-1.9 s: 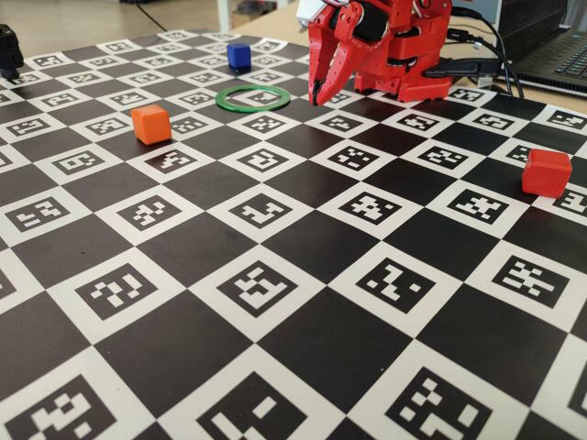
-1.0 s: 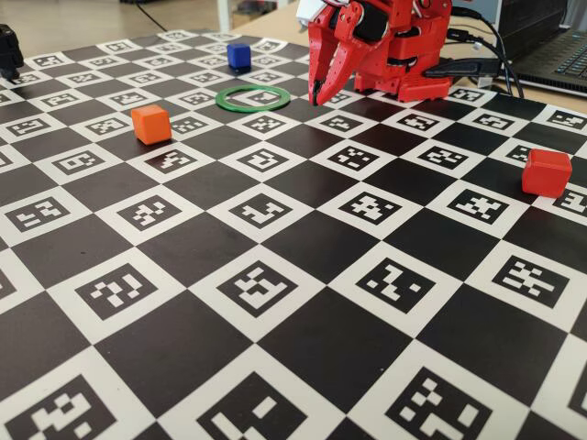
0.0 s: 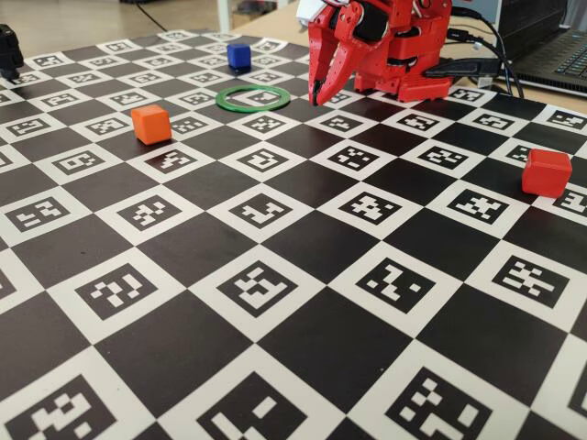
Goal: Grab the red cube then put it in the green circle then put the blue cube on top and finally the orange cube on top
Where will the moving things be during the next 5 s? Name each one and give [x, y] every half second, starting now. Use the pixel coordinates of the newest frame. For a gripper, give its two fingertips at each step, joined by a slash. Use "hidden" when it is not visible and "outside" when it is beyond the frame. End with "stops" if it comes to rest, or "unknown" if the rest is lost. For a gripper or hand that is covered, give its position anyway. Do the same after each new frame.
red robot gripper: [319, 104]/[313, 104] [319, 104]/[313, 104] [320, 107]/[314, 108] outside outside outside outside [553, 26]/[542, 31] [554, 90]/[543, 80] [555, 154]/[544, 129] [559, 198]/[548, 163]

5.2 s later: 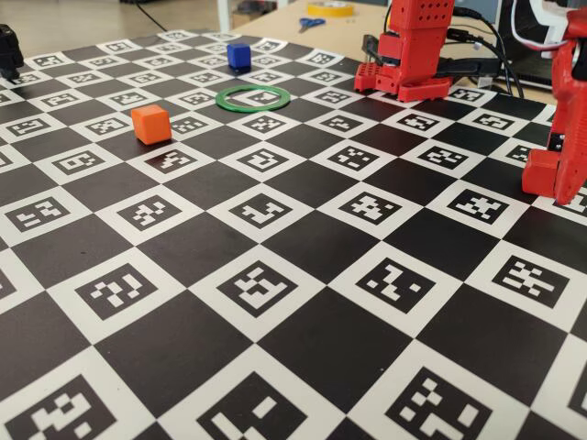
red cube: [547, 172] [547, 172] [547, 172] [540, 169] [493, 146] [391, 76] [294, 18] [250, 23] [254, 45] [257, 65] [253, 80]
red robot gripper: [562, 203]/[552, 167] [555, 214]/[548, 178] [551, 207]/[548, 179] [544, 198]/[542, 176] [494, 174]/[498, 151] [384, 98]/[406, 82] [280, 35]/[317, 25] [233, 39]/[267, 31] [239, 62]/[269, 52] [244, 80]/[272, 71] [241, 93]/[268, 86]

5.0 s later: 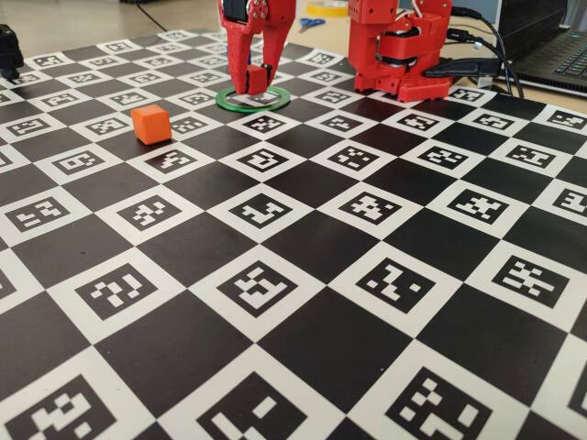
red robot gripper: [241, 93]/[268, 86] [245, 98]/[271, 91] [240, 99]/[271, 91] [234, 99]/[272, 91] [229, 100]/[273, 91] [215, 69]/[268, 66] [201, 42]/[260, 45] [191, 27]/[244, 33] [190, 12]/[239, 16] [203, 9]/[255, 12] [206, 19]/[259, 21]

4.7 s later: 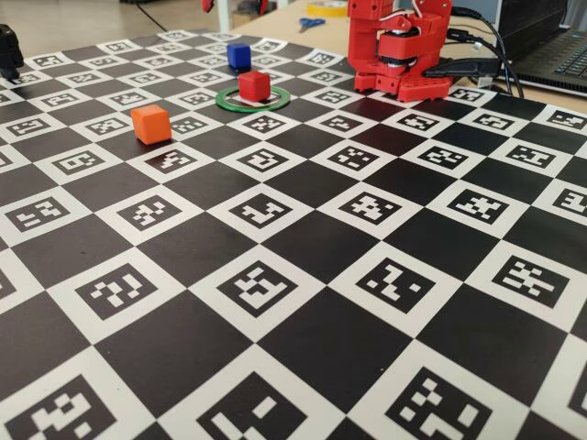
blue cube: [238, 56] [238, 56] [238, 56] [238, 56] [238, 56] [238, 56] [238, 56] [241, 55] [243, 47] [238, 19] hidden
red robot gripper: [206, 12]/[260, 15] [205, 25]/[259, 26] [206, 36]/[258, 36] [207, 49]/[258, 47] [207, 57]/[257, 55] [209, 63]/[257, 60] [218, 67]/[257, 61] [226, 67]/[255, 61] [229, 58]/[257, 53] [222, 29]/[253, 26] outside

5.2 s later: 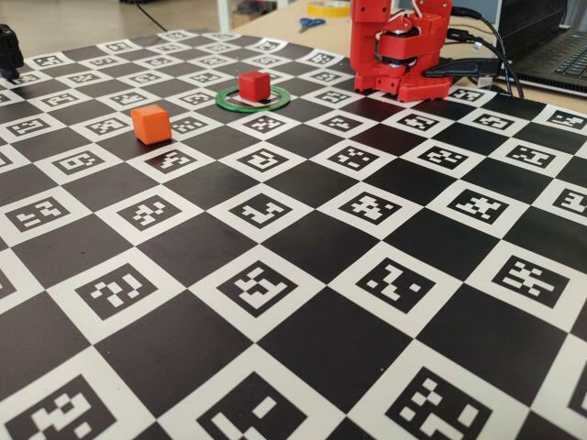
blue cube: hidden hidden hidden [261, 38] [258, 51] [260, 59] stops
red robot gripper: outside outside outside [246, 53]/[275, 45] [242, 65]/[271, 58] [245, 73]/[274, 64] [244, 75]/[273, 66] [234, 75]/[274, 66] [223, 59]/[276, 54] [216, 42]/[277, 41] outside

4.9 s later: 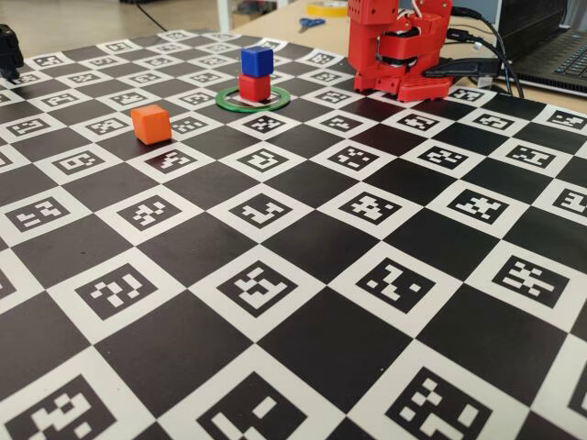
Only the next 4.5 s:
orange cube: [151, 125] [151, 125] [151, 125] [151, 125] [151, 125] [151, 125] [151, 125] [156, 105] [181, 21] [241, 5]
red robot gripper: outside outside [145, 59]/[205, 48] [124, 101]/[190, 91] [111, 132]/[178, 122] [120, 136]/[175, 126] [129, 140]/[172, 130] [135, 121]/[176, 113] [158, 37]/[198, 34] [222, 16]/[258, 13]

